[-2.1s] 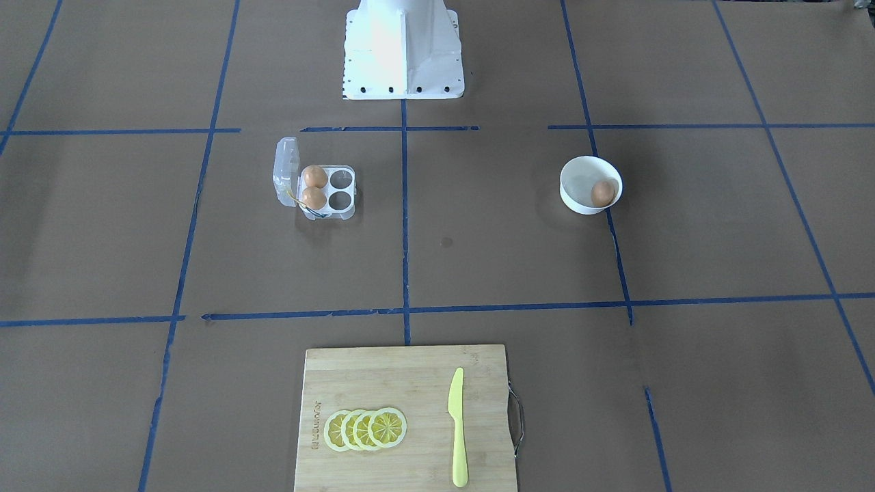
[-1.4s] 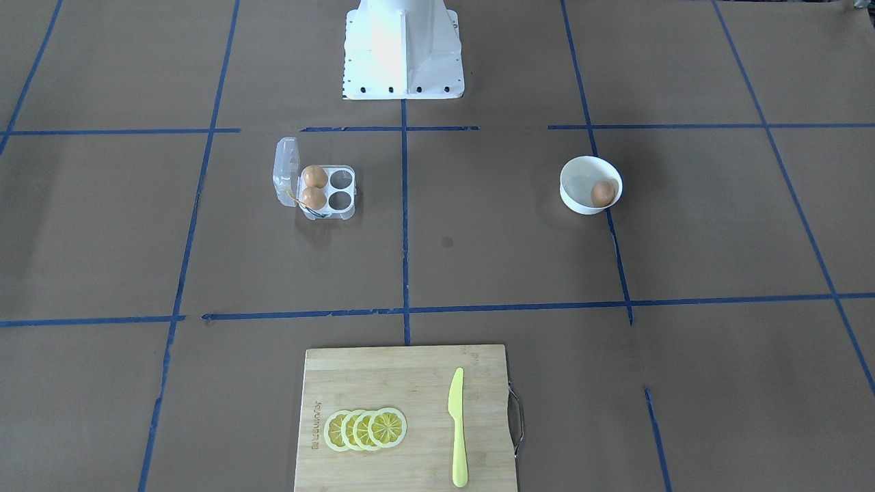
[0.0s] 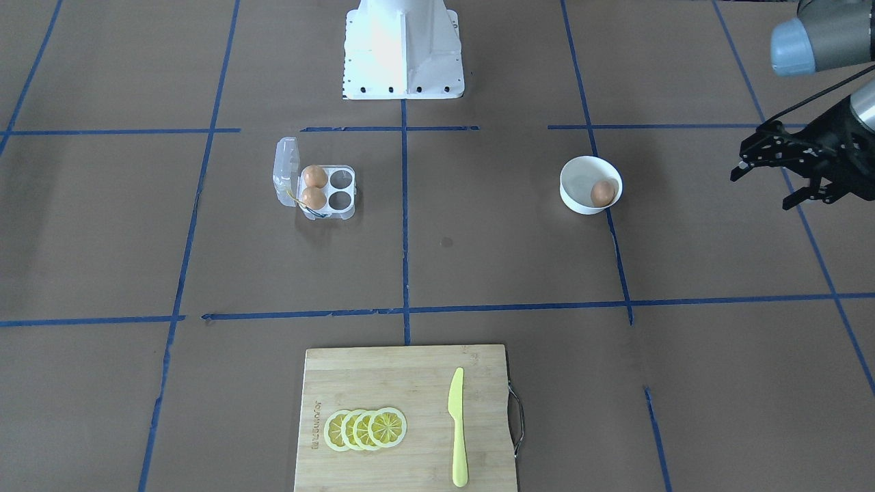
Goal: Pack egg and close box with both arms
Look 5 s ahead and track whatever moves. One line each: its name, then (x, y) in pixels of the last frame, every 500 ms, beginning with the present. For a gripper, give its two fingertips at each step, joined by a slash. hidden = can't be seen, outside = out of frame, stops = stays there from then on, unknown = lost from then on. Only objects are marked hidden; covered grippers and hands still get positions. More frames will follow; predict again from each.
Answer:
robot's left gripper: (785, 205)/(736, 178) (694, 203)/(643, 184) (652, 197)/(603, 184) (623, 186)/(581, 177) (616, 187)/(578, 179) (611, 191)/(579, 184) (611, 193)/(579, 187) (612, 194)/(580, 188) stops

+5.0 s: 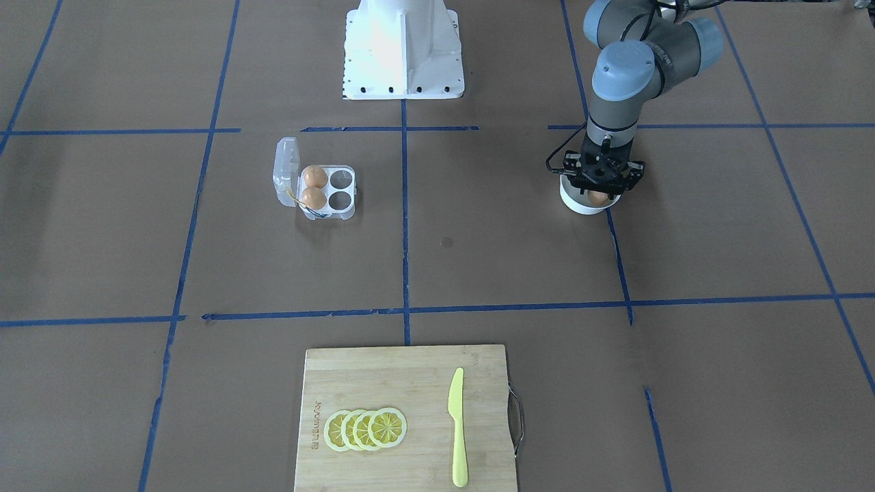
brown egg: (597, 195) (596, 195) (569, 198) (540, 201) (502, 202) (410, 192) (372, 186) (350, 180) (334, 176) stops
robot's left gripper: (611, 198)/(583, 193) (609, 199)/(587, 195) (616, 200)/(592, 196) (595, 204)/(570, 200) (508, 207)/(485, 201) (417, 199)/(394, 193) (367, 182)/(344, 176) (347, 182)/(324, 175) (347, 182)/(324, 175) (348, 181)/(321, 173) (353, 182)/(314, 170)

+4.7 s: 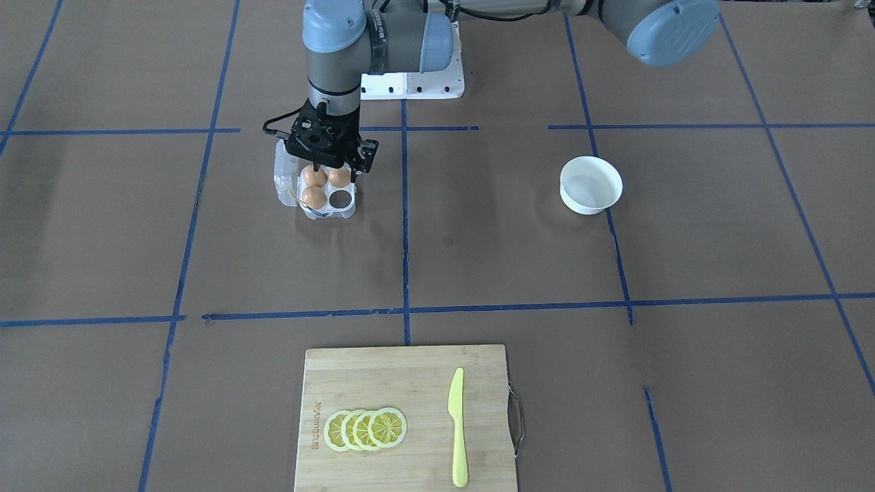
robot's left gripper: (351, 182)/(318, 172) (359, 183)/(320, 170) (431, 190)/(391, 175) (517, 208)/(474, 191) (559, 222)/(514, 204) (564, 225)/(519, 207) (588, 235)/(542, 216) (677, 248)/(626, 226) (826, 258)/(764, 231) outside/(871, 215) outside
robot's right gripper: outside outside (28, 240)/outside (171, 224)/(130, 234) (252, 202)/(214, 211) (333, 188)/(293, 196) (363, 175)/(320, 183) (295, 182)/(253, 186) (186, 202)/(141, 206) (22, 223)/outside outside

